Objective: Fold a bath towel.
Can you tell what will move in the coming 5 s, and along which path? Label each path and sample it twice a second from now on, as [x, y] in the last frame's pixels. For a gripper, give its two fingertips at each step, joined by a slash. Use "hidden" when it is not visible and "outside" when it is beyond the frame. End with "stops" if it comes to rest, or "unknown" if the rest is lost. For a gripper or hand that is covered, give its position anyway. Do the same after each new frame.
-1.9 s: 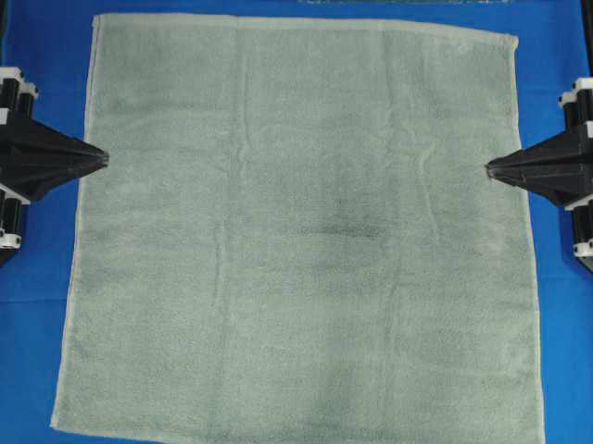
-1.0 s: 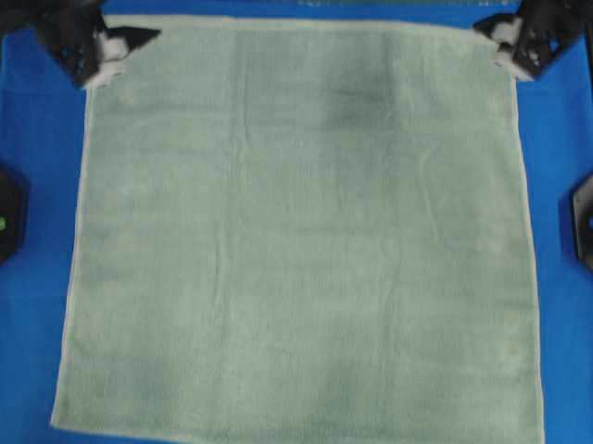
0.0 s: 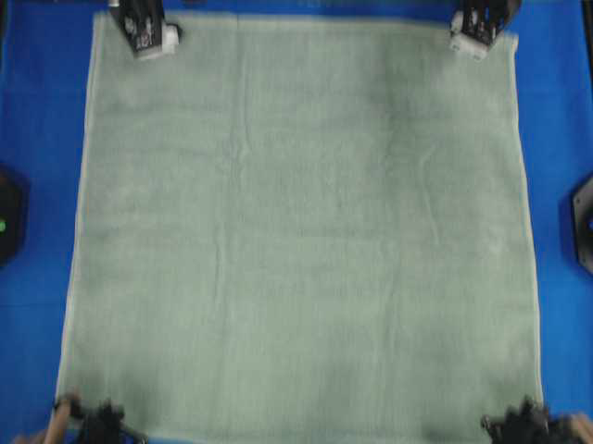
pale green bath towel: [301, 235] [301, 234] [301, 234] [301, 261] [300, 287] [299, 318] [298, 327] stops
robot's left gripper: outside/[183, 36] [176, 10]/[179, 30] [167, 13]/[168, 21] [163, 10]/[164, 19] [144, 203]/[144, 211] [129, 383]/[127, 392] [138, 422]/[135, 432] [150, 420]/outside [160, 298]/[149, 345] [143, 213]/[140, 258] [150, 191]/[151, 237]
robot's right gripper: [449, 41]/[466, 2] [454, 38]/[461, 23] [459, 40]/[466, 25] [468, 40]/[476, 22] [471, 237]/[476, 219] [492, 415]/[494, 393] outside/[496, 435] outside/[508, 440] [476, 348]/[495, 298] [492, 265]/[513, 221] [482, 256]/[503, 218]

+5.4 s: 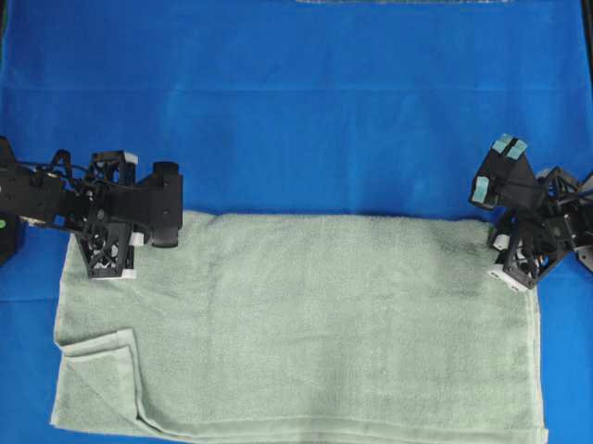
pale green bath towel: [298, 327] [305, 275] [312, 222] [312, 182] [354, 189] [378, 205] [358, 223] [314, 208] stops
robot's left gripper: [153, 217]/[153, 228] [139, 193]/[139, 205] [113, 188]/[114, 203] [159, 285]/[160, 302] [201, 315]/[202, 333] [258, 382]/[257, 402] [183, 260]/[187, 274] [130, 207]/[135, 217] [102, 178]/[128, 229] [91, 171]/[117, 221] [94, 172]/[120, 222]
robot's right gripper: [482, 253]/[498, 223] [476, 204]/[489, 181] [489, 96]/[509, 69] outside outside outside [456, 15]/outside outside [397, 12]/outside [446, 59]/[485, 18] [451, 81]/[487, 45]

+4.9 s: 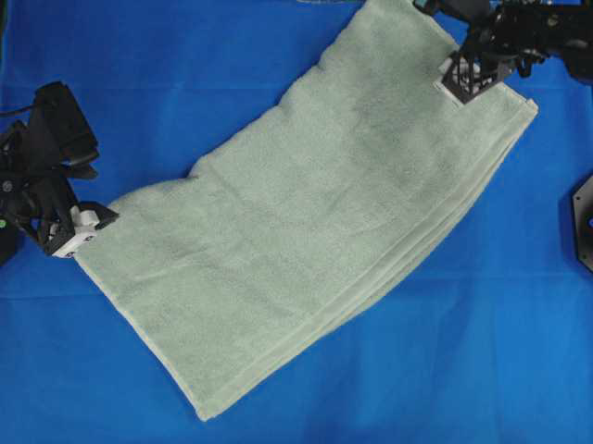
pale green bath towel: [310, 205] [310, 205] [312, 205] [316, 205] [286, 224] [262, 239] stops
robot's left gripper: [93, 171]/[119, 221] [97, 173]/[123, 223] [98, 173]/[123, 223] [98, 173]/[123, 223] [101, 173]/[126, 224] [107, 173]/[128, 226] [108, 175]/[128, 229] [110, 179]/[128, 233] [123, 193]/[129, 254] [150, 291]/[110, 341] [181, 317]/[139, 361]
robot's right gripper: [446, 75]/[483, 37] [454, 86]/[490, 54] [462, 88]/[482, 71] [501, 79]/[522, 65] [403, 142]/[420, 124] [293, 244]/[304, 220] [281, 249]/[292, 224] [282, 255]/[307, 204] [353, 204]/[385, 160] [353, 200]/[385, 155] [352, 199]/[385, 155]

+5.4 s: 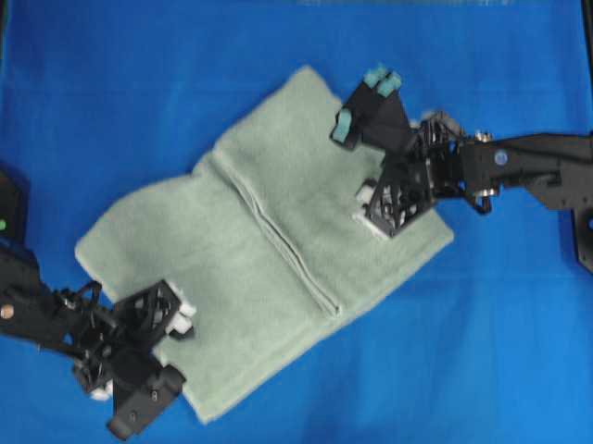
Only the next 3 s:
pale green bath towel: [261, 242] [260, 236] [271, 227] [295, 215] [322, 202] [328, 199] [328, 199]
robot's left gripper: [197, 328]/[162, 363] [182, 331]/[173, 338] [182, 282]/[172, 289] [342, 192]/[330, 194] [398, 193]/[387, 196] [426, 180]/[387, 219] [392, 160]/[363, 223]
robot's right gripper: [354, 198]/[387, 154] [369, 198]/[401, 153] [398, 199]/[430, 154] [429, 200]/[460, 155] [444, 197]/[473, 150] [444, 196]/[474, 150] [439, 197]/[468, 150]

